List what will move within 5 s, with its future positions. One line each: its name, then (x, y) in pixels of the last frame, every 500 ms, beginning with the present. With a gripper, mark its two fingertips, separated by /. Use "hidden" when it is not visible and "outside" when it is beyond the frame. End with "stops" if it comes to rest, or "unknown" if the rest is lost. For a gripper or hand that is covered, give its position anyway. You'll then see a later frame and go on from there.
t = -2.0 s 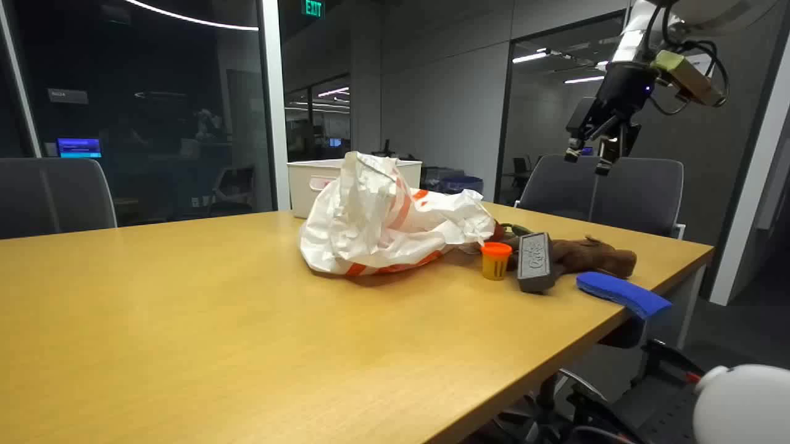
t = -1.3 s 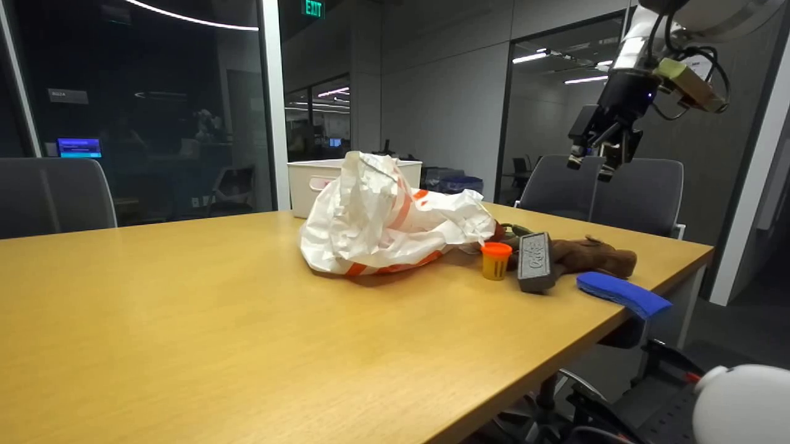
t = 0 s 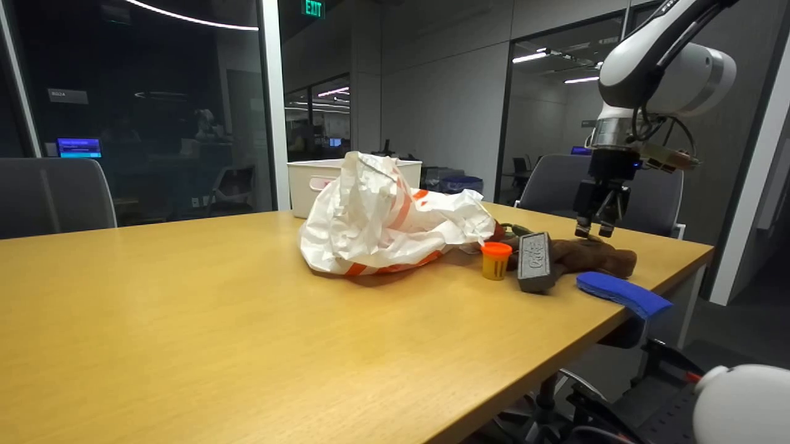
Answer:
brown plush moose: (570, 254) (571, 255) (569, 250) (562, 229) (552, 171) (525, 106) (490, 129) (463, 169) (440, 188) (416, 180) (404, 189)
gripper: (604, 237)/(583, 238) (609, 253)/(591, 254) (601, 258)/(594, 259) (587, 223)/(585, 223) (581, 152)/(579, 153) (553, 76)/(550, 76) (513, 97)/(511, 96) (489, 153)/(487, 154) (455, 181)/(454, 183) (430, 157)/(428, 159) (419, 164)/(418, 166)

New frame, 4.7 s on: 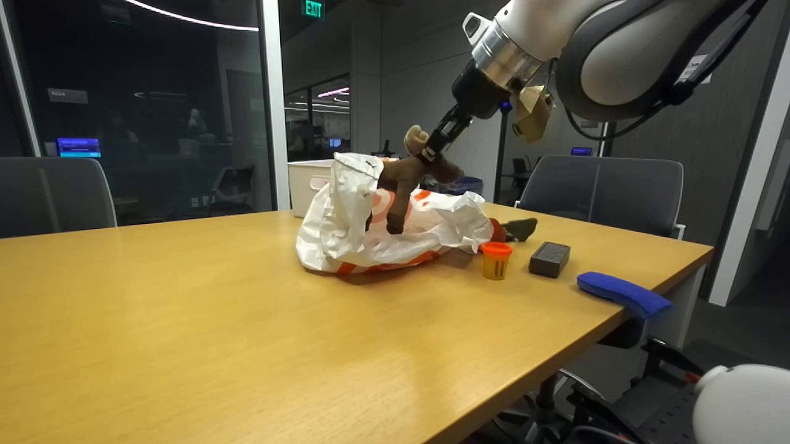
brown plush moose: (405, 176) (403, 200) (400, 217) (405, 229) (414, 239) stops
gripper: (425, 158)/(423, 160) (415, 177)/(413, 179) (417, 203)/(413, 209) (430, 202)/(418, 219) (453, 207)/(433, 222) (475, 210)/(449, 211) (547, 195)/(522, 193) (549, 197)/(528, 192) (531, 215)/(511, 213) (514, 224)/(493, 223) (466, 262)/(439, 272)

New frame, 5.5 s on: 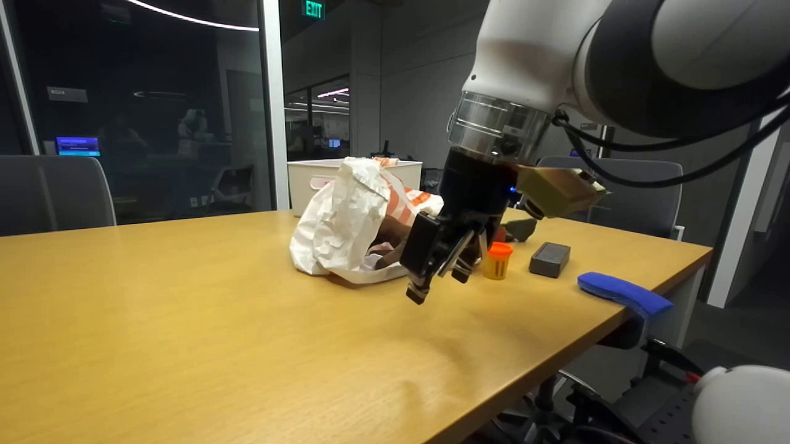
yellow tub with orange lid: (495, 260) (495, 260) (495, 260) (495, 260) (495, 260) (494, 258) (488, 245) (483, 232) (450, 201) (420, 183) (401, 192)
gripper: (455, 280)/(415, 300) (458, 282)/(418, 300) (462, 266)/(424, 282) (487, 210)/(446, 219) (514, 221)/(472, 231) (522, 242)/(481, 254) (510, 254)/(483, 261) (493, 239)/(473, 244) (453, 188)/(433, 193) (419, 177)/(399, 182) (405, 185)/(386, 191)

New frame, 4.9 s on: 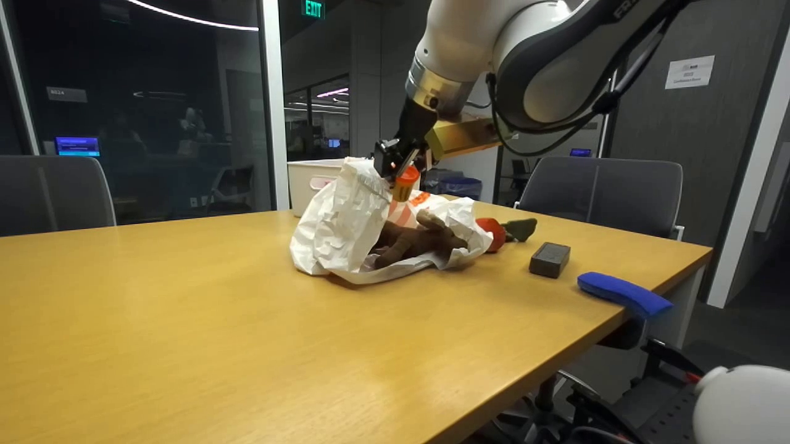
yellow tub with orange lid: (405, 184) (391, 216) (378, 248) stops
red plush radish with green leaves: (501, 232) (501, 232) (501, 232) (501, 232) (501, 232) (501, 232) (501, 232) (500, 232) (502, 232) (503, 230) (499, 214)
gripper: (407, 180)/(388, 186) (406, 188)/(376, 197) (416, 187)/(378, 195) (466, 208)/(423, 209) (523, 191)/(476, 190) (528, 193)/(482, 193) (531, 204)/(488, 203) (510, 222)/(469, 218) (512, 232)/(476, 228) (499, 235)/(484, 234) (501, 210)/(495, 209)

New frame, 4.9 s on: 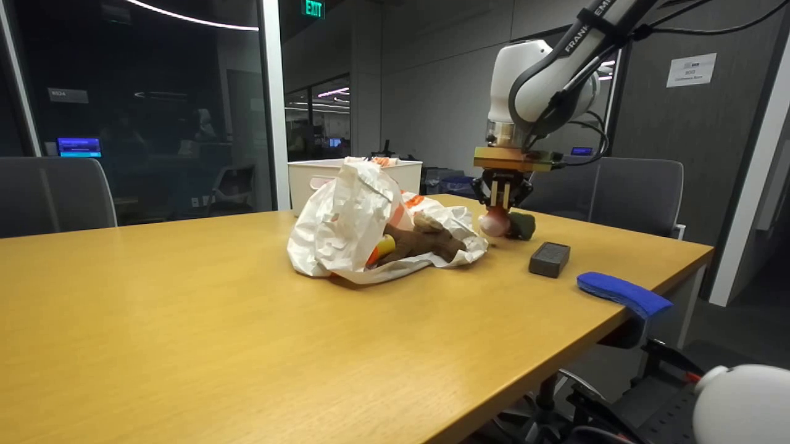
red plush radish with green leaves: (504, 223) (485, 187) (461, 176) (440, 186) (420, 200) (400, 212) (388, 216) stops
gripper: (499, 222)/(492, 221) (489, 177)/(482, 176) (465, 164)/(458, 164) (457, 186)/(452, 186) (419, 202)/(415, 204) (396, 214)/(392, 216) (365, 205)/(361, 207) (374, 215)/(368, 220) (402, 196)/(381, 208) (450, 190)/(420, 203) (473, 203)/(443, 217)

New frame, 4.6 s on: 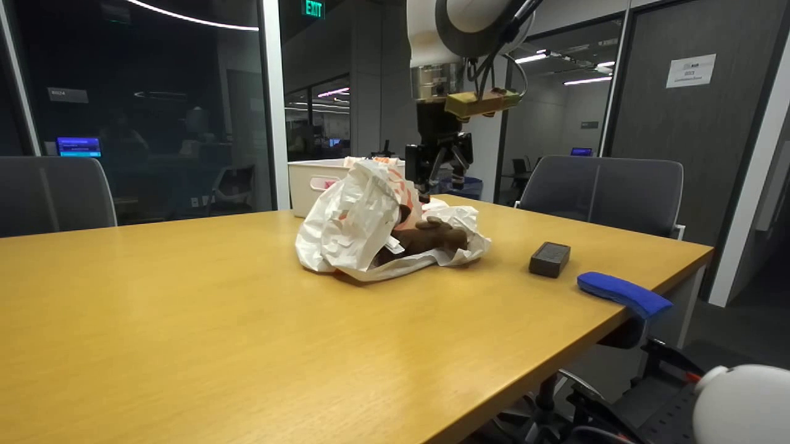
red plush radish with green leaves: (390, 217) (390, 217) (390, 217) (390, 217) (389, 217) (389, 217) (388, 217) (375, 215) (375, 210) (392, 208) (408, 210)
white and orange plastic bag: (386, 223) (386, 223) (386, 223) (386, 223) (384, 223) (384, 223) (384, 222) (385, 215) (392, 199) (406, 195) (419, 199)
gripper: (457, 189)/(426, 202) (477, 208)/(447, 222) (487, 210)/(455, 223) (493, 216)/(459, 227) (484, 227)/(451, 234) (464, 236)/(452, 238) (459, 235)/(457, 235) (467, 188)/(465, 188) (475, 132)/(473, 132) (489, 110)/(488, 110) (493, 144)/(490, 144)

